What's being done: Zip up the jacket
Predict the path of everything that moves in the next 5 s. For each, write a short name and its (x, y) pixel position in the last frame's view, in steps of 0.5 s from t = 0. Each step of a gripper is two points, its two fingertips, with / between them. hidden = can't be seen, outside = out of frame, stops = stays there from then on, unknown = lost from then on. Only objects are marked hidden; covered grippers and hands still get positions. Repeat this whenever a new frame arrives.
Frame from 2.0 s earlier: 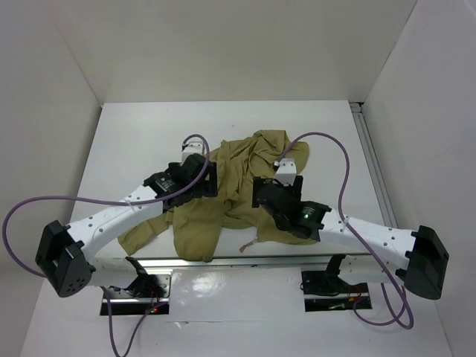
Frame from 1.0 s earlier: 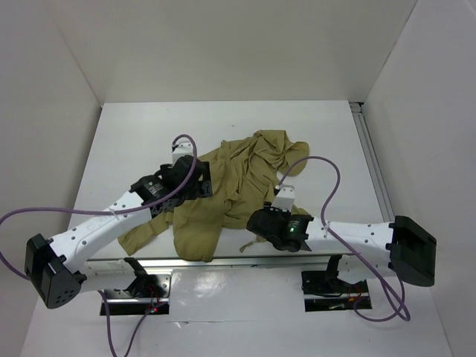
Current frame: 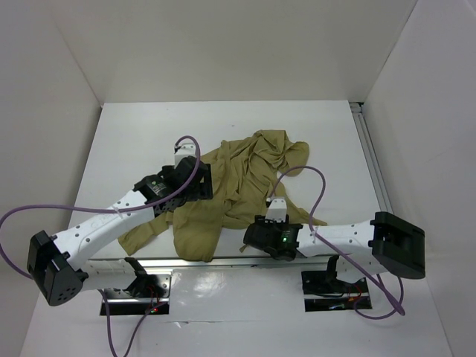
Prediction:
robot's left gripper: (183, 189)/(208, 189) (182, 190)/(207, 189) (181, 190)/(206, 190) (181, 191)/(206, 190) (182, 191)/(207, 191) (182, 192)/(207, 192) (183, 192)/(207, 192) (183, 192)/(207, 192) (187, 200)/(207, 199) (185, 237)/(202, 237) (194, 247)/(210, 249)
robot's right gripper: (260, 234)/(275, 233) (259, 237)/(273, 236) (259, 237)/(270, 236) (255, 237)/(266, 236) (261, 237)/(267, 237) (259, 236)/(267, 236) (258, 237)/(266, 236) stops

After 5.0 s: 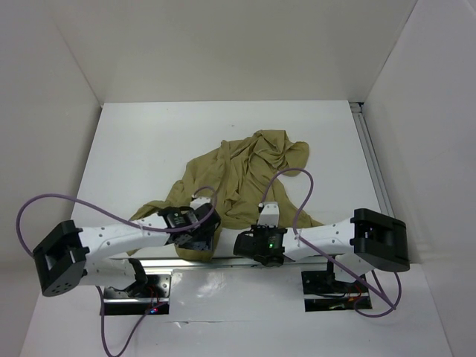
robot's left gripper: (194, 246)/(210, 248) (194, 253)/(210, 256) (198, 251)/(213, 254) (200, 239)/(215, 241) (208, 236)/(208, 236) (214, 237)/(214, 237) (217, 221)/(217, 221) (219, 210)/(219, 210) (203, 232)/(203, 232) (196, 239)/(202, 239) (192, 242)/(211, 245)
robot's right gripper: (262, 236)/(262, 236) (263, 236)/(263, 236) (264, 234)/(264, 234) (265, 234)/(265, 234) (267, 234)/(267, 234) (266, 235)/(266, 235) (247, 226)/(247, 226) (236, 220)/(236, 220) (246, 231)/(246, 231) (269, 234)/(269, 234) (271, 234)/(271, 234)

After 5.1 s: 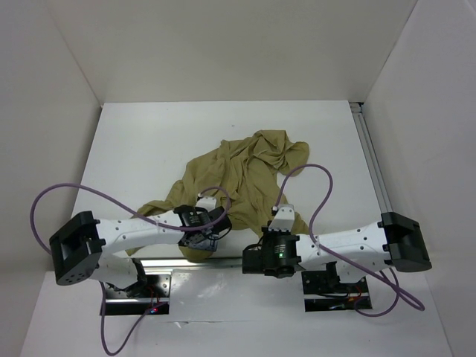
robot's left gripper: (190, 243)/(209, 246) (184, 244)/(201, 247) (189, 241)/(208, 243) (193, 250)/(209, 253) (194, 253)/(208, 256) (200, 250)/(214, 254) (203, 238)/(218, 240) (206, 239)/(206, 239) (206, 230)/(206, 230) (217, 209)/(217, 209) (209, 225)/(211, 225)

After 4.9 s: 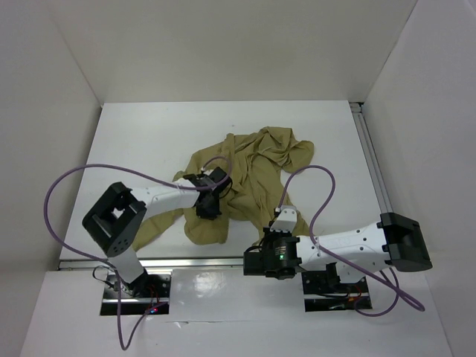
robot's left gripper: (212, 218)/(212, 218) (207, 232)/(213, 233) (203, 238)/(218, 240) (205, 240)/(219, 241) (204, 241)/(217, 243) (202, 241)/(214, 243) (203, 243)/(211, 244) (211, 244)/(211, 244) (203, 242)/(225, 247) (198, 243)/(222, 247) (209, 240)/(211, 240)

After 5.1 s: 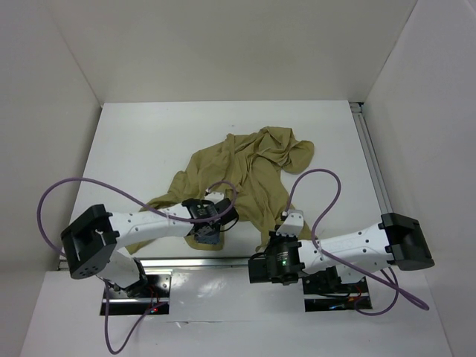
robot's left gripper: (210, 241)/(211, 241) (207, 243)/(215, 244) (207, 242)/(217, 243) (208, 244)/(218, 246) (216, 244)/(216, 244) (219, 244)/(219, 244) (228, 215)/(228, 215) (208, 197)/(208, 197) (209, 202)/(209, 202) (218, 196)/(218, 196) (226, 189)/(226, 189)
robot's right gripper: (275, 236)/(275, 236) (275, 236)/(275, 236) (275, 237)/(275, 237) (276, 237)/(276, 237) (278, 238)/(278, 238) (272, 237)/(272, 237) (241, 230)/(241, 230) (238, 217)/(238, 217) (250, 205)/(250, 205) (240, 203)/(240, 203) (247, 198)/(247, 198)

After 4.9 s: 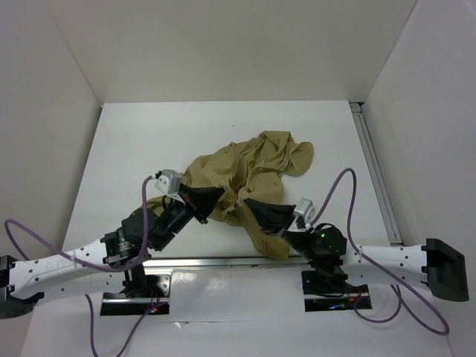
robot's left gripper: (223, 188)/(223, 188) (229, 189)/(229, 189) (230, 190)/(230, 190) (234, 191)/(234, 191) (230, 189)/(230, 189) (230, 190)/(230, 190) (231, 192)/(231, 192) (232, 192)/(232, 192) (235, 194)/(235, 194) stops
robot's right gripper: (245, 198)/(245, 198) (248, 197)/(248, 197) (248, 195)/(248, 195) (247, 193)/(247, 193) (248, 191)/(248, 191) stops

